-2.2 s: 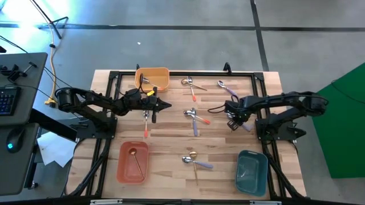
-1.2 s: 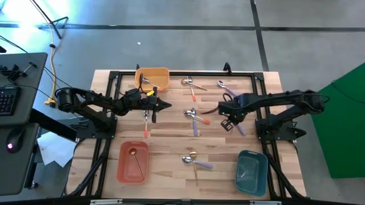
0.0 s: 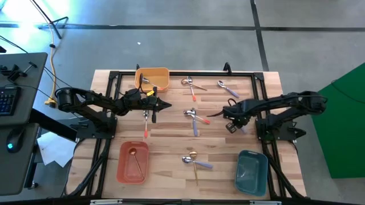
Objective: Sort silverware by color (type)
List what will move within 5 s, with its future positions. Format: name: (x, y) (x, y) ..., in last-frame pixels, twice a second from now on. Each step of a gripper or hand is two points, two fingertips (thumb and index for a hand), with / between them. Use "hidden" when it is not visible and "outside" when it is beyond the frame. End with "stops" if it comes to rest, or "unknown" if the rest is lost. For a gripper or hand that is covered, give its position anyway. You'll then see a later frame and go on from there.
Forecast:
robot's right gripper: (238, 125)/(239, 124) (234, 137)/(235, 136) (248, 168)/(249, 168) (244, 171)/(245, 171) (246, 173)/(247, 173) (246, 172)/(251, 171) (248, 160)/(249, 159) (233, 151)/(233, 151) (223, 164)/(223, 164) (235, 176)/(235, 176) (249, 162)/(249, 162)

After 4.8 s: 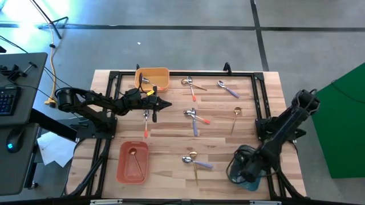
robot's right gripper: (245, 171)/(245, 171) (245, 154)/(245, 154) (232, 154)/(232, 154) (228, 163)/(228, 163) stops

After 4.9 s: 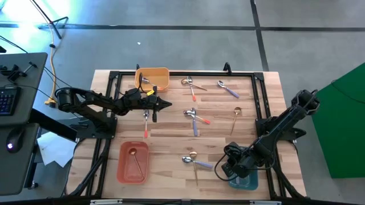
robot's left gripper: (172, 104)/(172, 104) (172, 104)/(172, 104) (172, 104)/(172, 104) (172, 104)/(172, 104) (175, 104)/(175, 104) (180, 113)/(180, 113) (185, 118)/(185, 118) (190, 113)/(190, 117) (188, 109)/(187, 115) (188, 109)/(188, 115) (187, 110)/(187, 110)
robot's right gripper: (227, 165)/(227, 165) (227, 165)/(227, 165) (230, 167)/(230, 167) (237, 168)/(237, 168) (232, 152)/(232, 152) (211, 127)/(211, 127) (209, 110)/(209, 110) (213, 112)/(213, 112) stops

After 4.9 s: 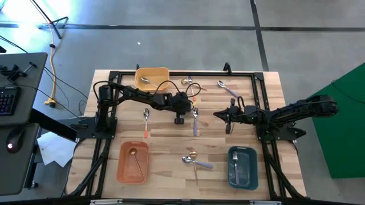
orange-handled spoon: (195, 117) (191, 110) (171, 91) (154, 82) (153, 84) (153, 86) stops
robot's left gripper: (187, 110)/(187, 110) (185, 107)/(185, 107) (157, 89)/(157, 89) (138, 81)/(139, 81) (142, 84)/(142, 84) (141, 82)/(142, 84) (152, 73)/(154, 76) (169, 82)/(170, 83) (171, 90)/(171, 90) stops
robot's right gripper: (213, 113)/(213, 113) (213, 112)/(213, 112) (214, 112)/(214, 112) (214, 113)/(214, 113) (214, 113)/(214, 113) (214, 113)/(214, 113) (214, 108)/(215, 106) (210, 102)/(214, 97) (203, 88)/(205, 84) (195, 87)/(197, 83) (197, 88)/(198, 85)

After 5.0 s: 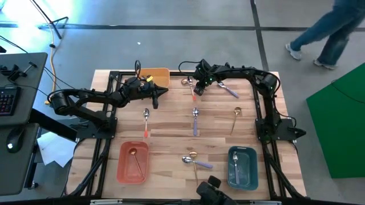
thin gold spoon: (192, 84) (193, 84) (193, 83) (194, 92) (192, 102) (192, 106) (192, 108) (191, 109) (190, 109) (172, 125) (146, 151)
robot's left gripper: (168, 89)/(168, 90) (168, 89)/(168, 89) (169, 89)/(169, 89) (178, 96)/(179, 99) (189, 96)/(189, 103) (193, 106)/(191, 112) (193, 107)/(192, 112) (193, 109)/(193, 110) (191, 109)/(191, 109) (170, 126)/(170, 126) (146, 151)/(146, 151)
robot's right gripper: (197, 88)/(198, 85) (197, 86)/(197, 85) (198, 87)/(198, 87) (196, 96)/(197, 96) (194, 106)/(194, 106) (194, 109)/(194, 109) stops

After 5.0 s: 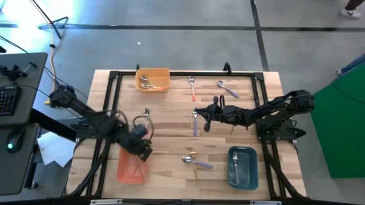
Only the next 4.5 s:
thin gold spoon: (146, 151) (141, 154) (140, 157) (138, 161) stops
gloved human hand: outside outside outside outside outside outside (348, 27)/(343, 32) (338, 55)/(334, 63) (334, 88)/(329, 94) outside
robot's left gripper: (146, 151)/(146, 151) (134, 154)/(134, 154) (136, 156)/(137, 156) (136, 153)/(138, 155) (168, 146)/(168, 146) (177, 128)/(177, 128) (176, 114)/(176, 114) (175, 106)/(175, 106) (175, 107)/(175, 107) (176, 111)/(176, 111)
robot's right gripper: (195, 110)/(195, 110) (194, 118)/(194, 118) (195, 118)/(195, 118) (194, 118)/(194, 118) (193, 120)/(193, 120) (199, 111)/(199, 111) (198, 109)/(198, 109) (200, 130)/(200, 130) (202, 158)/(203, 152) (201, 166)/(202, 162)

